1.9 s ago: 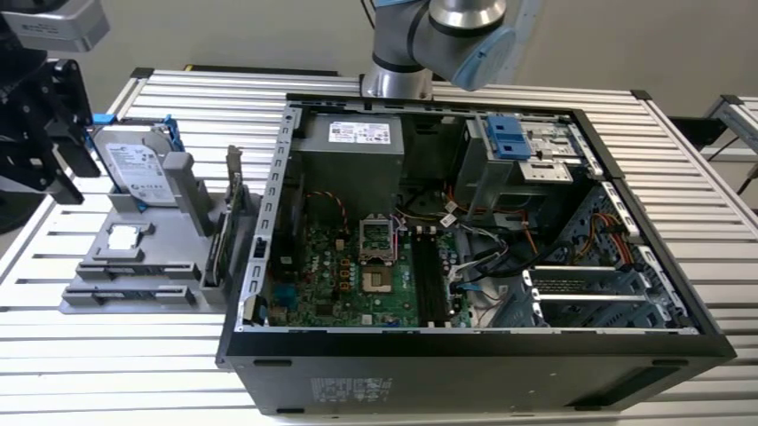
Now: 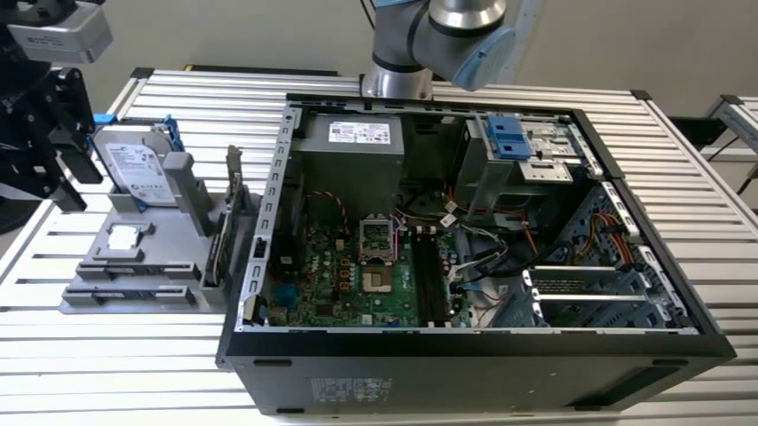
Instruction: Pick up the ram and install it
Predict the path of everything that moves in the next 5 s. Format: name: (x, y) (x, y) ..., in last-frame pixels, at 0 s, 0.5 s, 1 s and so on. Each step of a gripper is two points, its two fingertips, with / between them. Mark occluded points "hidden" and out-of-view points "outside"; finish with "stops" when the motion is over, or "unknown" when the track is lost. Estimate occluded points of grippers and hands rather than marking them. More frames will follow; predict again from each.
gripper: (54, 219)/(95, 153) (54, 223)/(95, 157) (54, 225)/(94, 159) (54, 227)/(95, 161) (55, 228)/(96, 162) (56, 229)/(96, 163) (57, 230)/(97, 164) (57, 231)/(97, 165) (58, 233)/(97, 166) (59, 236)/(98, 169) (60, 239)/(98, 172)

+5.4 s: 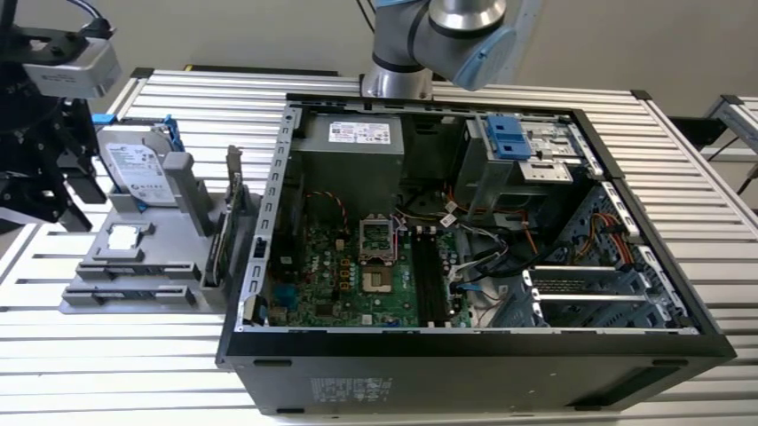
gripper: (61, 241)/(98, 174) (62, 244)/(99, 177) (63, 246)/(99, 179) (64, 248)/(100, 181) (65, 250)/(100, 182) (66, 252)/(100, 184) (67, 254)/(101, 186) (68, 256)/(102, 189) (69, 258)/(102, 191) stops

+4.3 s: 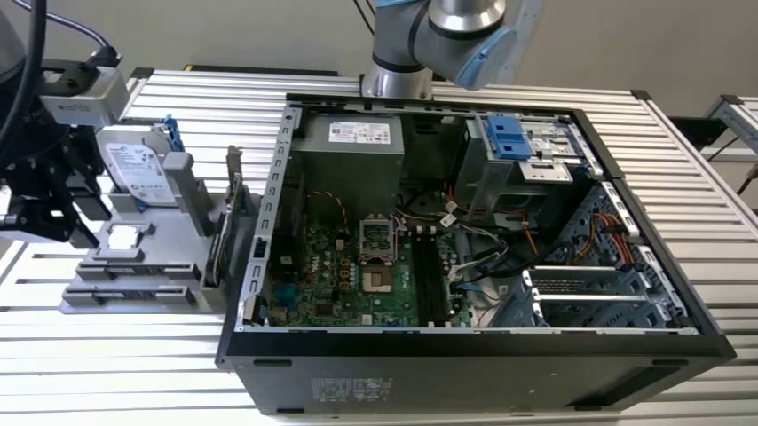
gripper: (70, 260)/(102, 192) (71, 262)/(103, 194) (73, 265)/(104, 197) (74, 267)/(104, 199) (76, 269)/(106, 201) (77, 271)/(106, 204) (78, 273)/(107, 206) (79, 275)/(108, 208) stops

